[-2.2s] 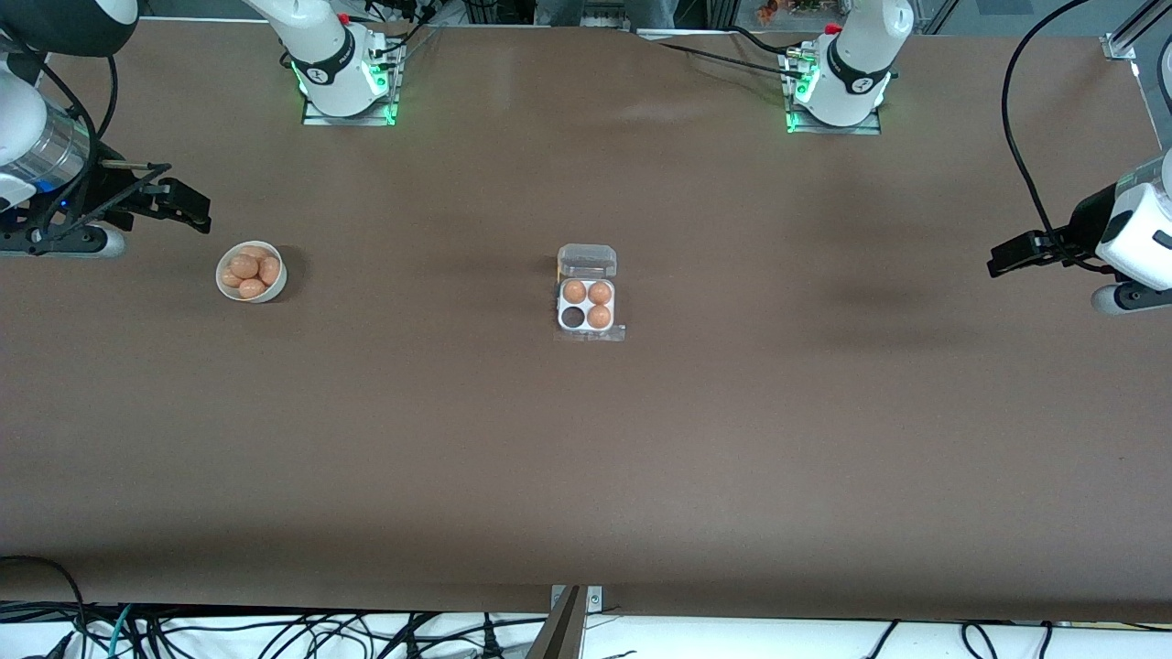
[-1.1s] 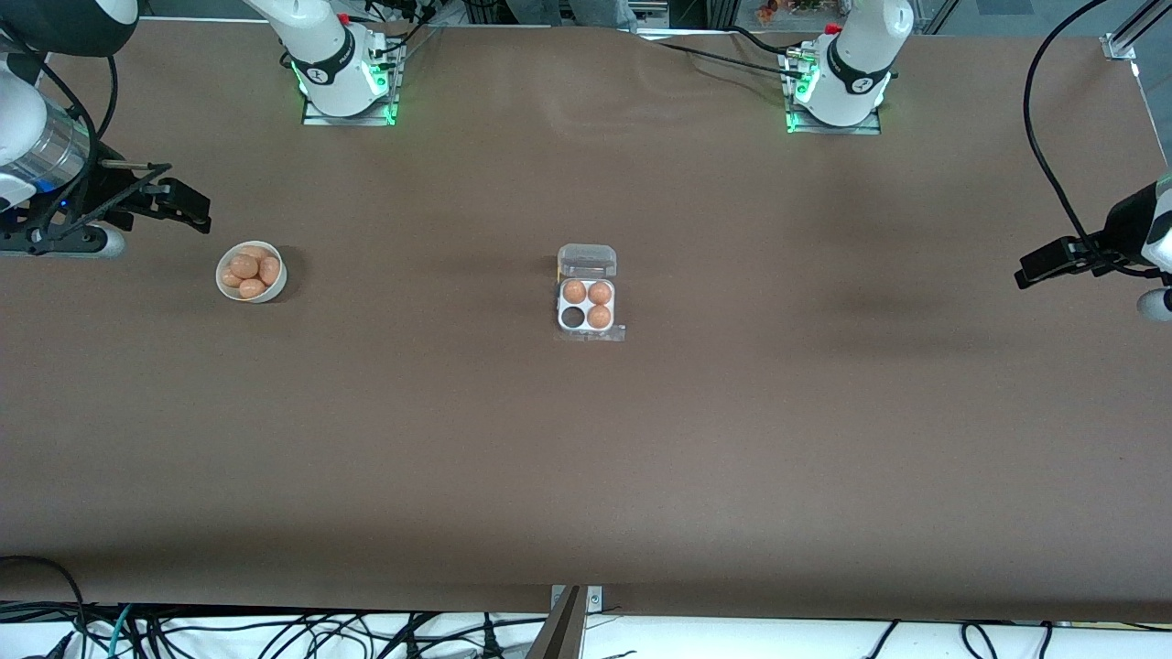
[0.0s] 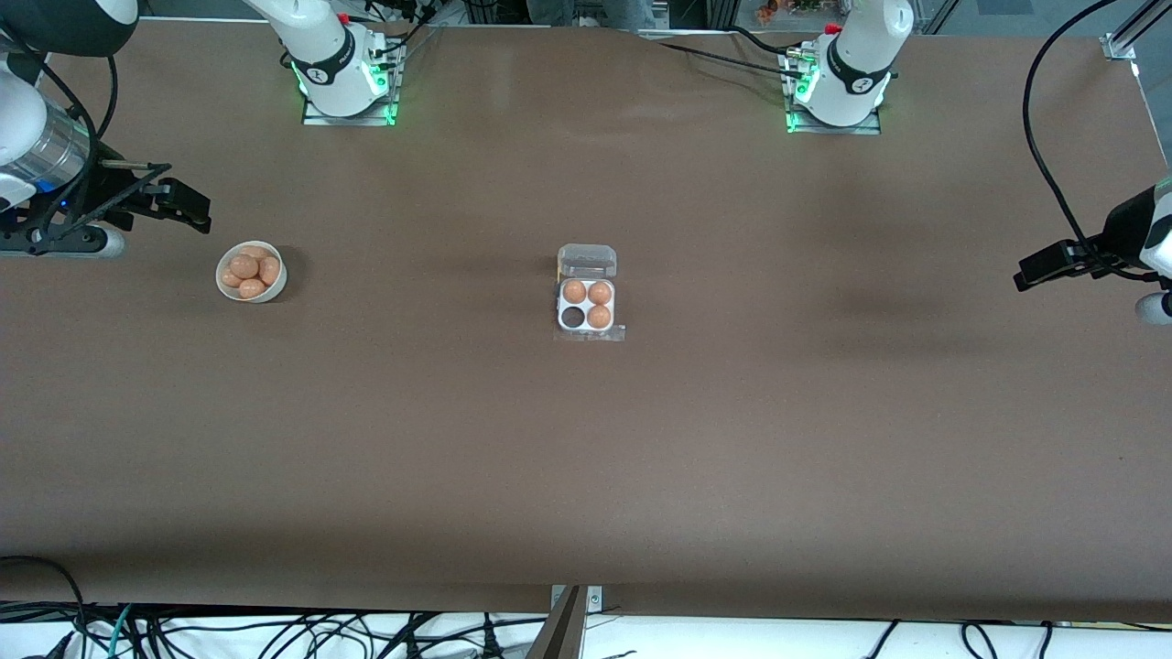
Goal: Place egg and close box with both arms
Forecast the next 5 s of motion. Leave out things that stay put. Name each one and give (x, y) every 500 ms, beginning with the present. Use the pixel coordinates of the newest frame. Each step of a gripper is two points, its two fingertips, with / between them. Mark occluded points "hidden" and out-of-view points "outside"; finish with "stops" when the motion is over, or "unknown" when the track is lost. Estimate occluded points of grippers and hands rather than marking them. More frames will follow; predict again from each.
robot's right gripper: (133, 224)/(204, 226) (133, 224)/(204, 226) (154, 243)/(221, 245) (200, 262)/(255, 264) (209, 264)/(260, 263) (220, 269)/(269, 268) (227, 269)/(265, 268) (235, 268)/(260, 268) (227, 271)/(253, 270) (219, 280)/(247, 279) (316, 285)/(344, 286)

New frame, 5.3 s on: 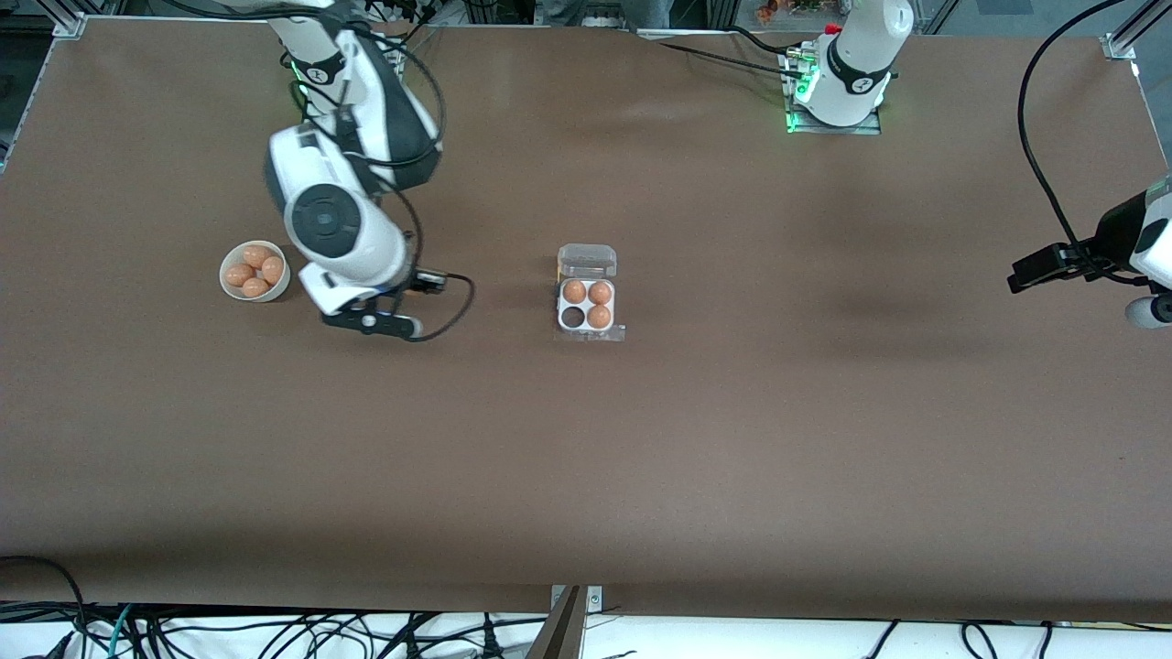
robot's left gripper: (1013, 285)/(1083, 273) (1013, 285)/(1082, 273) (1009, 285)/(1078, 274) (1006, 285)/(1075, 274) (965, 266)/(1035, 260) (902, 244)/(972, 247) (848, 205)/(907, 212) (774, 175)/(784, 176) (695, 166)/(703, 166) (626, 186)/(631, 186) (589, 200)/(594, 199)
robot's right gripper: (395, 282)/(423, 287) (505, 292)/(530, 301) (555, 307)/(578, 315) (564, 300)/(587, 308) (565, 304)/(588, 313) (550, 304)/(593, 321) (505, 335)/(548, 356) (440, 349)/(487, 370) (298, 349)/(356, 359) (156, 293)/(223, 295) (116, 229)/(189, 230)

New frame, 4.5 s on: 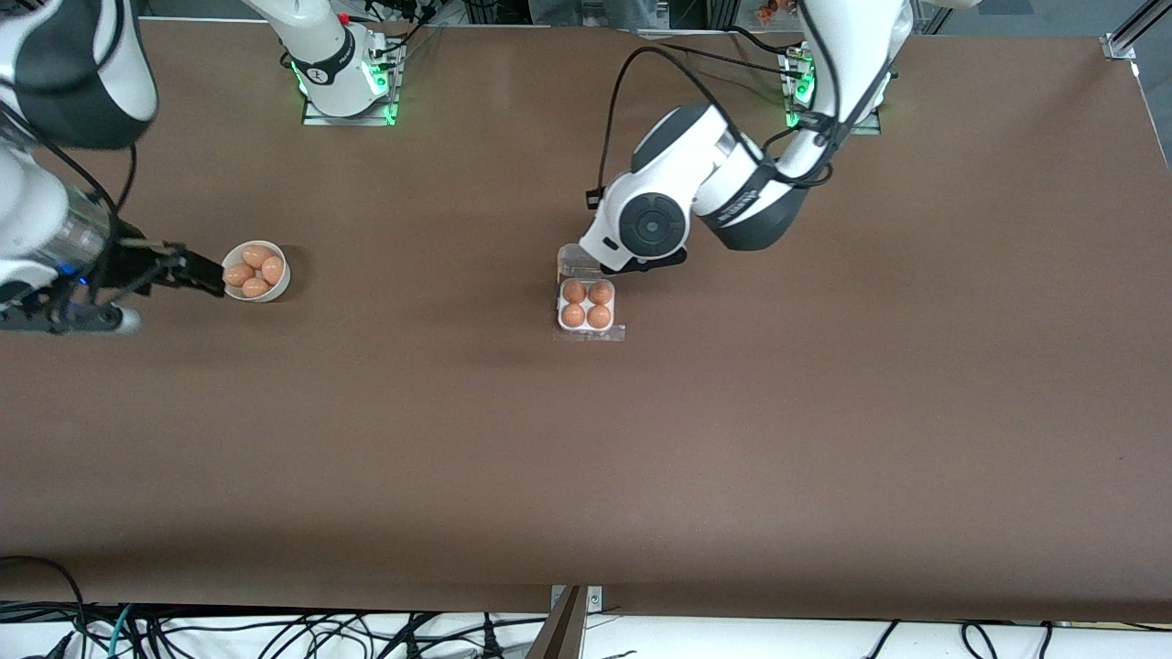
robot's left gripper: (624, 187)/(628, 186) (589, 201)/(593, 200) (582, 228)/(586, 227) (590, 262)/(596, 260) (624, 303)/(639, 298) (722, 353)/(775, 343) (816, 387)/(876, 375) (928, 382)/(1001, 382) (972, 321)/(1046, 319) (976, 277)/(1043, 272) (984, 289)/(1054, 285)
robot's right gripper: (153, 290)/(221, 292) (116, 228)/(190, 229) (124, 224)/(197, 225) stops

